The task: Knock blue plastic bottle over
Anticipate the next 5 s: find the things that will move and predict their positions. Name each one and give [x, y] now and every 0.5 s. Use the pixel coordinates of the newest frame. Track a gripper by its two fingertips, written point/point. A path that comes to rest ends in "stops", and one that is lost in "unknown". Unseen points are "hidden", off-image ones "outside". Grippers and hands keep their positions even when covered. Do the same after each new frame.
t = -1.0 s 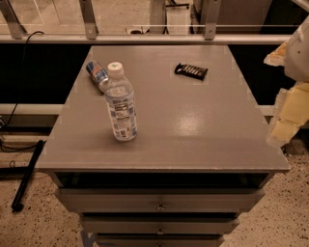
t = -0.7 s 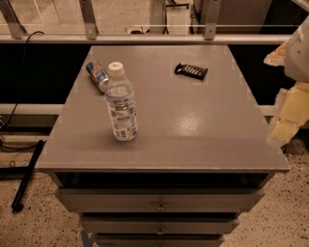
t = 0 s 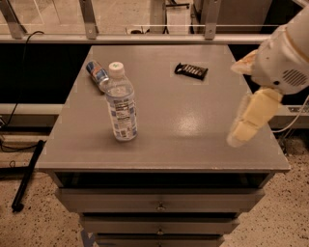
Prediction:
clear plastic water bottle: [121, 104] [121, 104] [121, 104] [121, 104] [125, 98] [139, 83] [171, 56] [176, 67] [176, 85] [174, 97] [172, 105]
robot gripper: [233, 143]/[232, 68] [169, 141]/[180, 76] [135, 138]/[149, 76] [114, 128]/[130, 80] [109, 110]/[121, 80] [123, 92]/[131, 68] [158, 69]/[161, 42] [164, 82]/[163, 56] [168, 102]/[162, 79] [170, 117]/[160, 87] [173, 125]/[156, 82]

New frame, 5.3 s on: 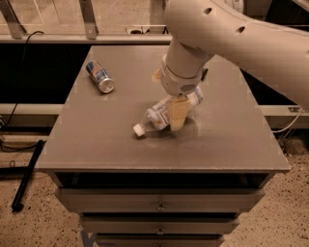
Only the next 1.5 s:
robot gripper: [176, 130]/[154, 79] [186, 130]/[162, 71] [205, 124]/[188, 60] [221, 117]/[211, 53]

